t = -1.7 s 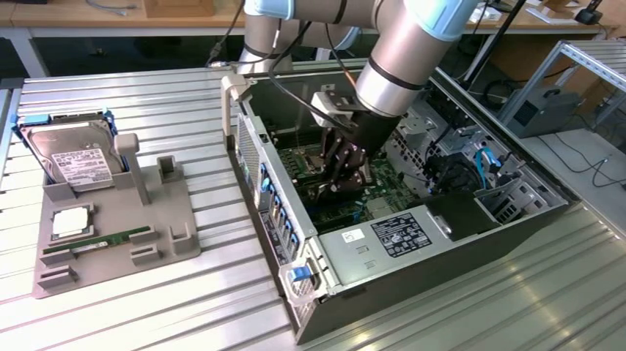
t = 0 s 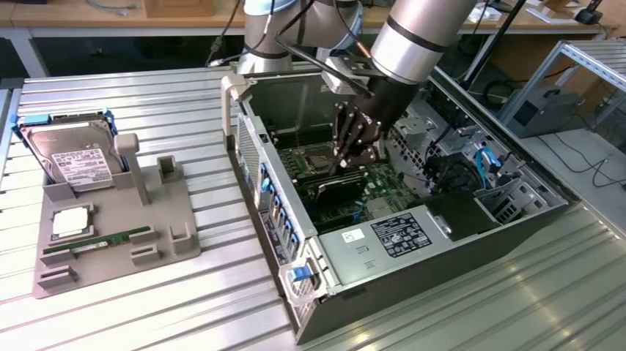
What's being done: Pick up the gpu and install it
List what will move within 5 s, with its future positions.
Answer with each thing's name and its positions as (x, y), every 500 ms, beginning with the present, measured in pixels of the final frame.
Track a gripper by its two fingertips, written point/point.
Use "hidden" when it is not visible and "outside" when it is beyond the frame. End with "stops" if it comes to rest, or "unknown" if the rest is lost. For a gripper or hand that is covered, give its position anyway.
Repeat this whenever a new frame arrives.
gripper: (338, 171)/(339, 172) (349, 170)/(349, 170) (362, 169)/(362, 169) (363, 168)/(363, 169) (382, 165)/(382, 165) (381, 165)/(381, 165) (360, 167)/(360, 167) (336, 174)/(336, 174) (322, 179)/(322, 179) (318, 181)/(319, 181) (318, 182)/(318, 182)

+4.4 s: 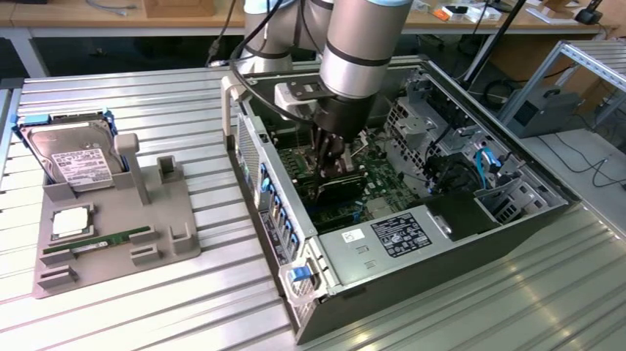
gripper: (319, 181)/(319, 181) (318, 182)/(318, 182) (316, 183)/(316, 183) (315, 183)/(315, 184) (313, 185)/(313, 185) (312, 187)/(312, 188) (312, 188)/(312, 189) (311, 190)/(312, 191) (313, 187)/(313, 187) (334, 181)/(334, 181) (356, 175)/(356, 176)

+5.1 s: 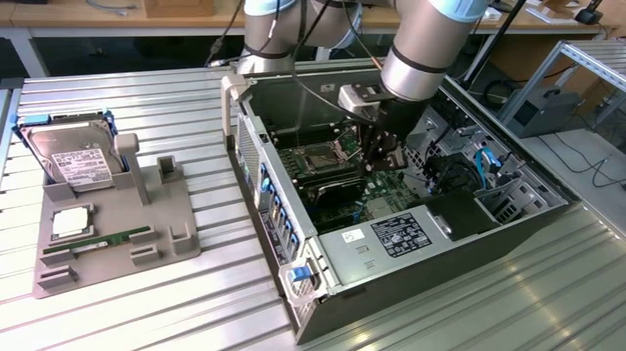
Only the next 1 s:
gripper: (362, 173)/(363, 174) (375, 165)/(375, 166) (378, 159)/(378, 159)

